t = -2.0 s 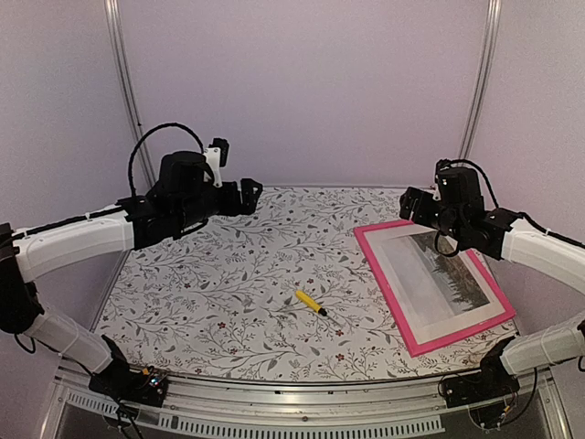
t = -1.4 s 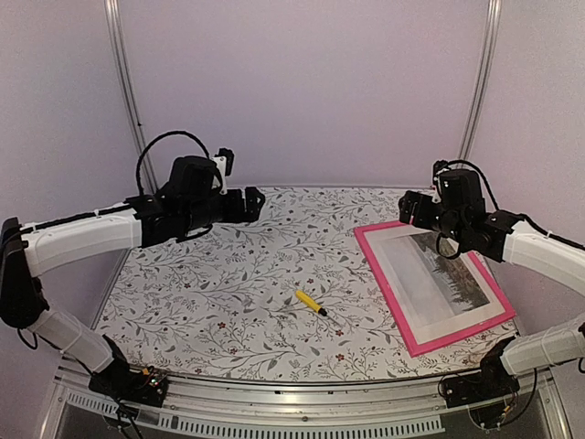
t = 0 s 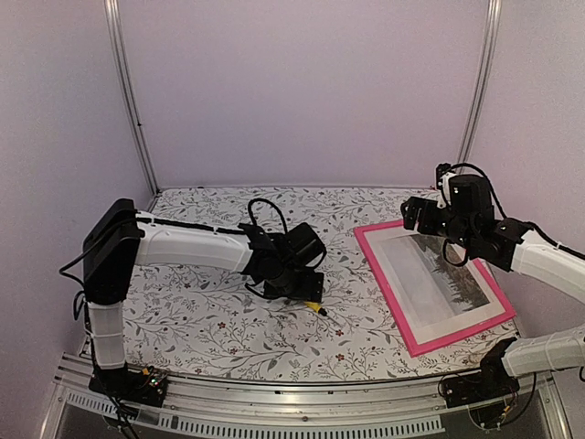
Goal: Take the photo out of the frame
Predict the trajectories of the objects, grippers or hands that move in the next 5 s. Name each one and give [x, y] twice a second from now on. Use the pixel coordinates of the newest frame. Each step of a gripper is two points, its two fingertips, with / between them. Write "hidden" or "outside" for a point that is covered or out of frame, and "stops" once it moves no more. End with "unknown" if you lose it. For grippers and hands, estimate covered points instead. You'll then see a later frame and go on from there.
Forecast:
yellow-handled screwdriver: [314, 305] [314, 305] [304, 308] [280, 297] [234, 267] [203, 246] [196, 239] stops
robot's left gripper: [285, 294]/[319, 295] [293, 299]/[318, 302] [294, 299]/[307, 301] [278, 289]/[284, 290] [231, 258]/[236, 258] [197, 240]/[201, 239] [191, 235]/[200, 234] [187, 232]/[209, 230] [191, 209]/[219, 200] [225, 231]/[250, 217] [251, 232]/[272, 216]
robot's right gripper: [403, 207]/[437, 212] [406, 210]/[440, 215] [407, 210]/[440, 216] [406, 211]/[439, 217] [401, 215]/[434, 221] [395, 221]/[428, 225] [387, 234]/[420, 236] [384, 246]/[415, 247] [379, 265]/[402, 263] [371, 276]/[389, 273] [372, 278]/[382, 276]

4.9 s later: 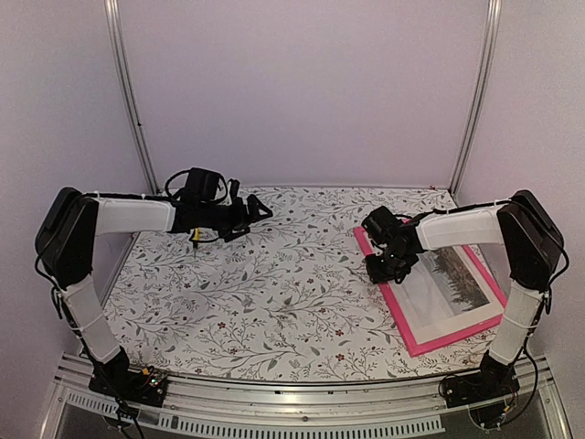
pink picture frame: [431, 280] [411, 280] [390, 281] [376, 281] [374, 283] [371, 284] [366, 276] [361, 268] [359, 262] [360, 257] [340, 227]
robot's left gripper: [250, 230]/[272, 215] [257, 247]/[278, 231] [274, 265]/[294, 249] [284, 264]/[299, 246] [293, 256]/[299, 246] [296, 251]/[299, 245] [291, 238]/[294, 232] [288, 221]/[291, 215] [286, 217]/[289, 211] [283, 212]/[290, 200] [269, 173]/[285, 145]
robot's right gripper: [372, 279]/[383, 276] [353, 282]/[360, 280] [326, 278]/[333, 277] [313, 277]/[320, 275] [309, 282]/[317, 280] [302, 279]/[321, 272] [295, 263]/[328, 244] [302, 268]/[326, 243] [311, 256]/[320, 243] [314, 243]/[319, 235] [305, 209]/[311, 202]

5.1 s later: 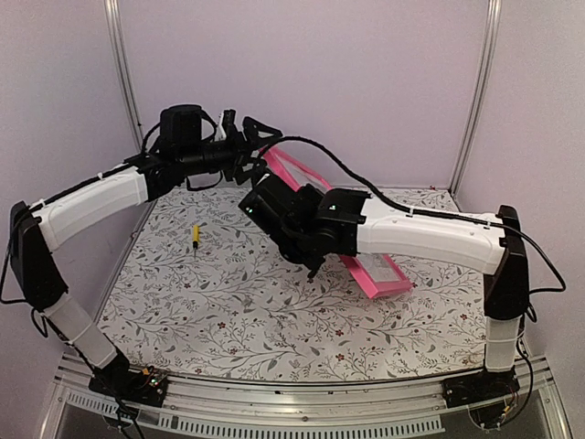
pink picture frame: [336, 222] [325, 194] [339, 190] [353, 214] [355, 259] [353, 286] [347, 287] [345, 290] stops
robot's left gripper: [265, 163]/[280, 135] [227, 116]/[240, 90] [225, 137]/[241, 112] [232, 166]/[250, 143] [247, 200]/[266, 181] [257, 234]/[279, 218] [260, 253]/[283, 239] [257, 264]/[281, 251] [258, 265]/[282, 252] [256, 263]/[281, 251] [232, 246]/[260, 236]
robot's right gripper: [304, 202]/[310, 195] [305, 171]/[313, 165] [323, 134]/[332, 131] [373, 155]/[379, 158] [392, 207]/[395, 212] [399, 245]/[400, 251] [394, 254]/[394, 259] [391, 257]/[393, 269] [387, 256]/[399, 274] [383, 262]/[407, 275] [392, 246]/[421, 256]

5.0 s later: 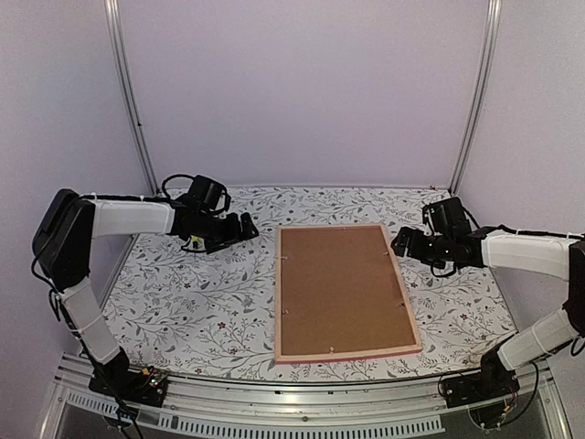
yellow-handled screwdriver: [196, 238] [196, 238] [197, 237] [198, 236] [211, 230] [252, 222] [292, 215] [317, 229] [329, 251] [339, 271] [341, 269]
robot's left gripper: [228, 244]/[256, 234] [188, 229]/[217, 220] [184, 241]/[208, 236] [192, 240]/[196, 239] [208, 228]/[212, 227] [254, 202]/[257, 202] [294, 206]/[296, 207] [326, 235]/[326, 236] [341, 264]/[340, 265] [339, 274]/[339, 276] [339, 277]/[338, 279]
robot's right gripper: [393, 244]/[422, 254] [402, 218]/[433, 227] [405, 212]/[436, 220] [403, 213]/[434, 221] [398, 215]/[427, 222] [386, 207]/[411, 213] [373, 199]/[385, 200] [363, 215]/[363, 213] [351, 247]/[350, 243] [347, 267]/[347, 263] [346, 269]/[346, 268]

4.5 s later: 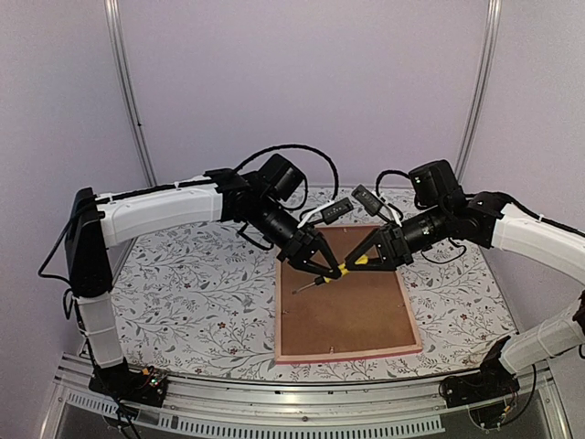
yellow-handled screwdriver: [339, 271] [341, 269] [344, 268] [347, 267] [380, 287] [421, 300] [427, 304] [422, 297] [415, 289] [412, 284] hidden
robot's left gripper: [339, 274]/[339, 276] [339, 277]/[338, 279] [332, 277]/[334, 288] [293, 259]/[308, 265] [267, 261]/[293, 261] [257, 263]/[287, 262] [252, 265]/[283, 265] [248, 265]/[278, 266] stops
robot's right gripper: [347, 267]/[347, 263] [346, 269]/[346, 268] [347, 263]/[348, 261] [349, 264]/[352, 262] [377, 284]/[382, 283] [419, 297]/[425, 297] [427, 302]/[433, 302] [420, 296]/[426, 296] [410, 286]/[415, 286] [409, 278]/[415, 278] [402, 257]/[408, 258]

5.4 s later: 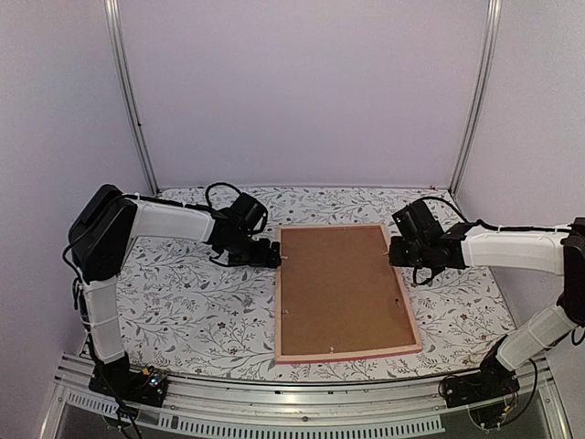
yellow-handled screwdriver: hidden hidden hidden hidden hidden [394, 248] [387, 243] [374, 231] [362, 225] [352, 227] [339, 232]
robot's right gripper: [399, 251]/[404, 251] [393, 242]/[398, 242] [397, 241]/[402, 241] [399, 253]/[404, 253] [395, 249]/[401, 249] [388, 245]/[393, 246] [386, 244]/[391, 244] [370, 230]/[375, 230] [357, 224]/[361, 225] [349, 227]/[354, 227] [344, 229]/[349, 229]

